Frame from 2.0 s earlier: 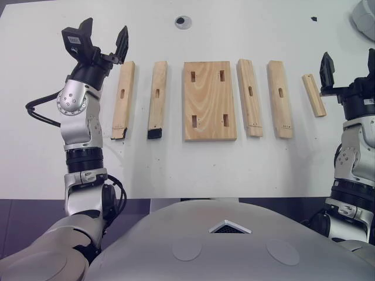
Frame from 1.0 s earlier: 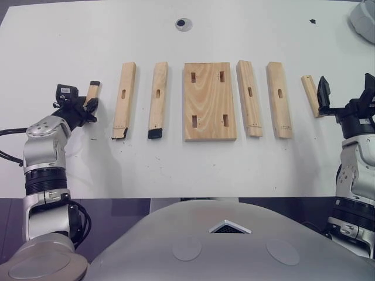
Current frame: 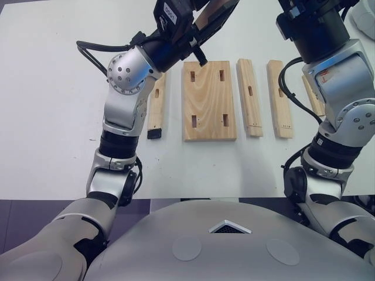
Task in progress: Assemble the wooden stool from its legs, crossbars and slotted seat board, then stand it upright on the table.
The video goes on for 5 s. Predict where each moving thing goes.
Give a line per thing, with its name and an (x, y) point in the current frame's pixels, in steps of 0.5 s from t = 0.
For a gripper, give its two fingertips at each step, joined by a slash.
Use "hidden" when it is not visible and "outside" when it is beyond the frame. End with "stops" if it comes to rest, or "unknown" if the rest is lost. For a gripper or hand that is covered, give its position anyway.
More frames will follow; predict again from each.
short wooden crossbar with black taped ends: (220, 6) (223, 4) (240, 17) (277, 72) (269, 71) (266, 73) (265, 78) (265, 86) (267, 89) (269, 88) (270, 87)
left gripper: (223, 0)/(240, 0) (223, 0)/(242, 1) (202, 0)/(230, 2) (148, 0)/(183, 0) (153, 0)/(187, 0) (154, 0)/(187, 0) (154, 0)/(188, 0) (154, 0)/(188, 0) (156, 0)/(190, 0) stops
right gripper: outside outside outside (288, 57)/(296, 51) (280, 55)/(289, 50) (274, 58)/(281, 53) (266, 69)/(275, 65) (257, 89)/(271, 87) (257, 97)/(272, 96) (262, 93)/(280, 89) (266, 87)/(289, 79)

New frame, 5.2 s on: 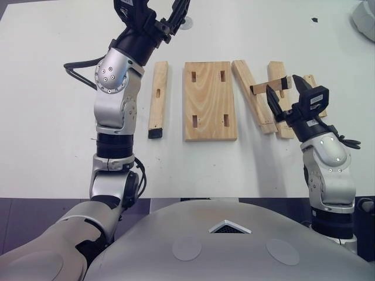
short wooden crossbar with black taped ends: (271, 86) (274, 84) (279, 79) (279, 77) (279, 76) (280, 74) (282, 72) (284, 70) stops
plain slotted wooden leg: (254, 97) (260, 95) (267, 95) (268, 95) (267, 93) (267, 92) stops
plain slotted wooden leg: (280, 99) (285, 99) (290, 98) (289, 97) (291, 96) stops
left gripper: (158, 0)/(192, 0) (158, 0)/(192, 0) (158, 0)/(192, 0) (159, 0)/(193, 0) (159, 0)/(193, 0) (161, 0)/(194, 0) (163, 0)/(197, 0) stops
right gripper: (267, 85)/(293, 75) (277, 80)/(290, 75) (285, 72)/(292, 67) (284, 68)/(290, 62) (284, 69)/(291, 62) (294, 51)/(307, 45) (306, 28)/(327, 25) (317, 5)/(346, 4) outside outside outside

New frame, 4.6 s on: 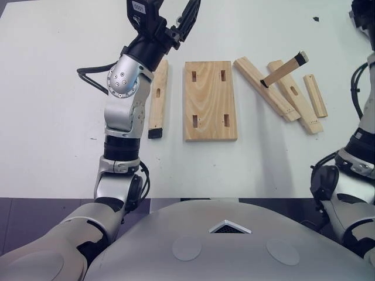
short wooden crossbar with black taped ends: (284, 70) (283, 69) (282, 69) (286, 66) (286, 58) (274, 29) (264, 15) (257, 27) (260, 69) (224, 97) (214, 109)
plain slotted wooden leg: (267, 90) (266, 89) (265, 89) (268, 85) (266, 75) (240, 42) (225, 25) (221, 32) (218, 61) (161, 48) (142, 39)
plain slotted wooden leg: (294, 96) (294, 96) (294, 96) (299, 95) (304, 95) hidden hidden (304, 95) stops
left gripper: (167, 0)/(200, 0) (166, 0)/(199, 0) (165, 0)/(199, 0) (167, 0)/(200, 1) (171, 0)/(201, 2) (177, 0)/(196, 1) (183, 0)/(195, 0) (186, 0)/(197, 0) (191, 22)/(204, 21) (129, 16)/(140, 9) (108, 8)/(117, 1)
right gripper: outside outside (267, 98)/(283, 87) (267, 96)/(282, 87) (264, 90)/(281, 81) (242, 67)/(261, 51) (229, 56)/(248, 36) (224, 61)/(242, 43) (225, 92)/(243, 77) (246, 108)/(273, 92) (258, 100)/(288, 84)

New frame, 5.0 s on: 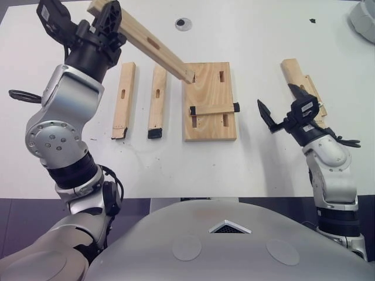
short wooden crossbar with black taped ends: (214, 109) (214, 109) (214, 109) (223, 95) (250, 95) (268, 98) stops
plain slotted wooden leg: (142, 39) (169, 32) (174, 21) (172, 21) (169, 44) (166, 66) (161, 77) (160, 77) (151, 67) (147, 71) (144, 75)
wooden seat board with four slots: (210, 101) (210, 101) (210, 101) (210, 101) (210, 101) (210, 101) (210, 101) (209, 102) (201, 98) stops
left gripper: (108, 8)/(117, 1) (135, 2)/(145, 0) (136, 0)/(147, 0) (135, 0)/(146, 0) (139, 13)/(151, 11) (143, 29)/(154, 25) (142, 41)/(153, 38) (139, 42)/(150, 37) (129, 27)/(140, 22) (120, 36)/(131, 29) (112, 44)/(121, 37)
right gripper: (258, 100)/(288, 84) (230, 110)/(245, 86) (224, 113)/(231, 95) (235, 107)/(241, 97) (262, 109)/(281, 102) (269, 114)/(294, 107) (246, 120)/(266, 109) (244, 119)/(264, 109) (241, 116)/(260, 106) (241, 117)/(261, 108) (242, 119)/(262, 110)

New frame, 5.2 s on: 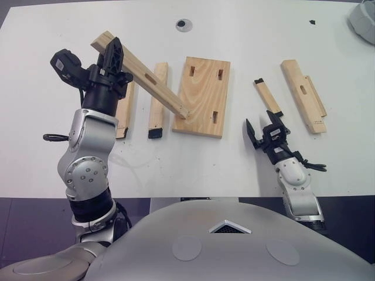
plain slotted wooden leg: (141, 75) (139, 77) (148, 68) (146, 71) (145, 73) (144, 76) (142, 76) (139, 75) (137, 75) (142, 76) (144, 76)
wooden seat board with four slots: (202, 97) (202, 97) (202, 97) (200, 97) (198, 98) (196, 99) (193, 99) (190, 99) (187, 98) (189, 98) (190, 98)
left gripper: (108, 45)/(117, 37) (105, 48)/(116, 41) (117, 32)/(130, 25) (117, 37)/(131, 30) (117, 42)/(131, 36) (117, 47)/(132, 42) (121, 58)/(141, 54) (125, 69)/(151, 67) (129, 80)/(161, 80) (131, 83)/(155, 109) (134, 77)/(156, 107)
right gripper: (247, 118)/(267, 110) (248, 119)/(268, 111) (251, 114)/(271, 104) (250, 114)/(270, 102) (249, 113)/(268, 101) (248, 113)/(267, 100) (248, 112)/(266, 98) (247, 110)/(265, 97) (246, 109)/(264, 95) (247, 107)/(265, 94) (248, 103)/(267, 90)

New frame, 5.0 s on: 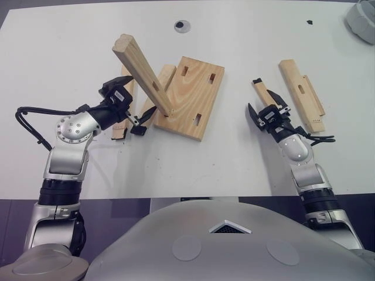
short wooden crossbar with black taped ends: (266, 98) (269, 98) (271, 98) (289, 62) (317, 9) hidden hidden hidden hidden (125, 49) (138, 66)
plain slotted wooden leg: (144, 76) (152, 80) (172, 90) (175, 92) stops
wooden seat board with four slots: (190, 98) (195, 99) (204, 101) stops
left gripper: (134, 77)/(156, 107) (143, 85)/(164, 113) (160, 93)/(179, 120) (147, 54)/(175, 74) (123, 0)/(165, 5) outside outside outside outside (120, 37)/(131, 33) (132, 55)/(142, 52)
right gripper: (248, 103)/(267, 90) (262, 109)/(280, 99) (272, 114)/(289, 106) (291, 82)/(304, 75) (297, 27)/(312, 22) (252, 10)/(266, 8) (223, 0)/(237, 0) (217, 0)/(240, 0) (232, 27)/(266, 24) (285, 94)/(312, 84) (279, 96)/(305, 87)

